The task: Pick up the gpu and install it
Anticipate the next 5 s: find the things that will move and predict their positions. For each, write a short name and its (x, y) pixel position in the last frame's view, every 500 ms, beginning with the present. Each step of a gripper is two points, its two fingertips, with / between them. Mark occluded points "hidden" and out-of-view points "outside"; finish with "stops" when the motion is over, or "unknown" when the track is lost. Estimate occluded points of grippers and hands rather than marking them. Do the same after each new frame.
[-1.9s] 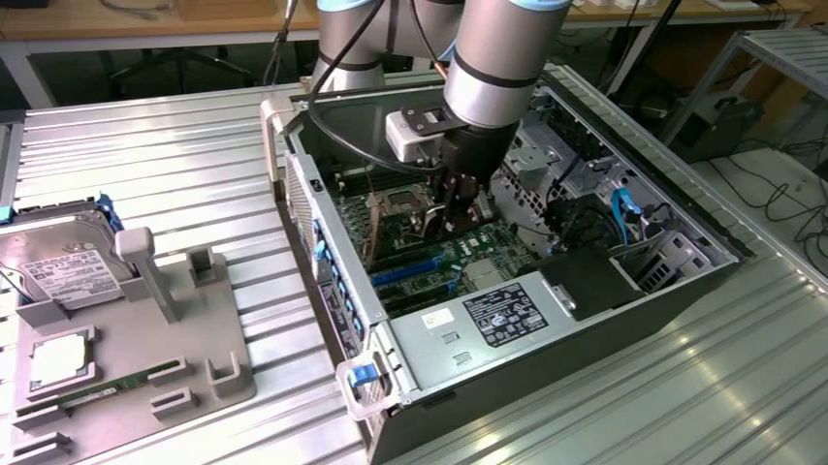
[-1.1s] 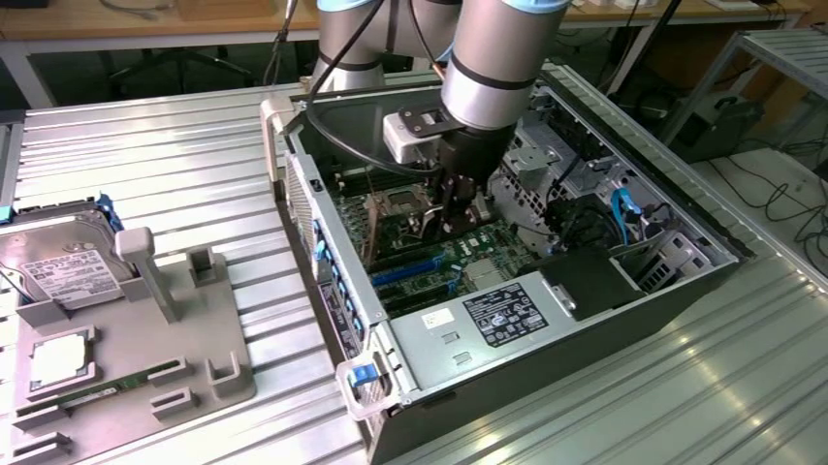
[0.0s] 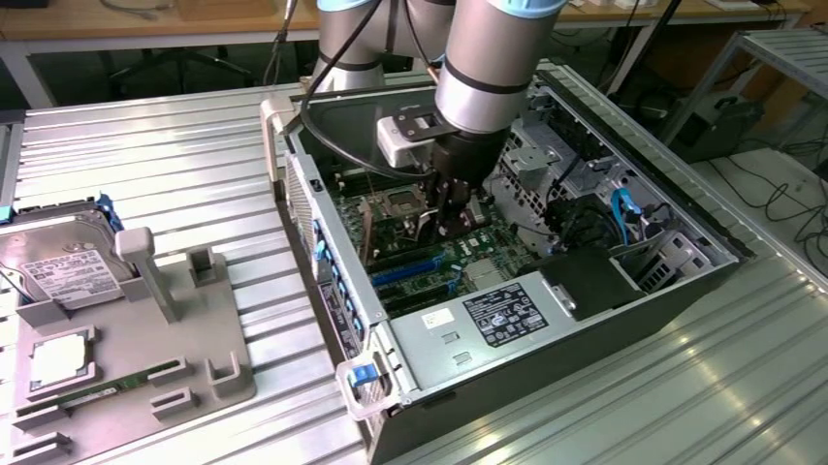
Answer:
black graphics card: (436, 225) (434, 227) (433, 230) (430, 235) (426, 240) (423, 245) (421, 247) (420, 249) stops
gripper: (433, 228)/(439, 239) (431, 231)/(438, 242) (429, 236)/(436, 247) (426, 240)/(433, 252) (421, 245)/(427, 257) (418, 249)/(424, 261) (417, 252)/(423, 263) (416, 253)/(422, 265) stops

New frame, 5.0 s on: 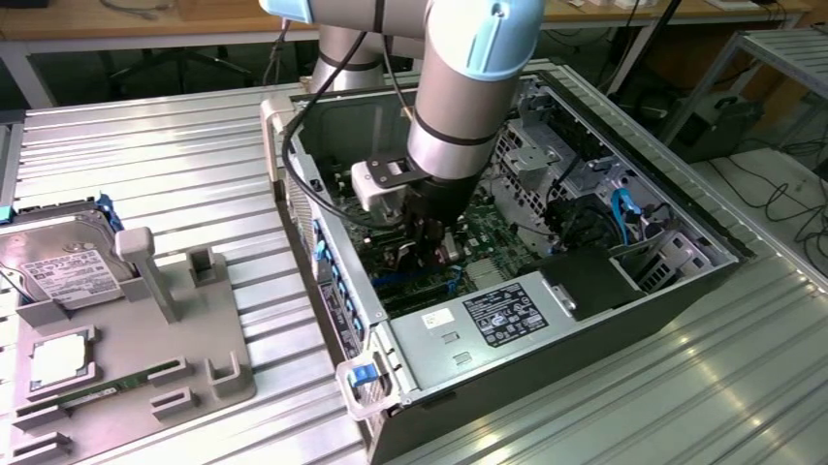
gripper: (413, 258)/(419, 270) (413, 259)/(419, 270) (413, 259)/(419, 271) (412, 262)/(418, 273) (411, 263)/(417, 274) (411, 263)/(417, 274) (410, 261)/(418, 276) (411, 256)/(420, 272) (414, 244)/(423, 261) (418, 233)/(427, 250) (421, 221)/(431, 238)

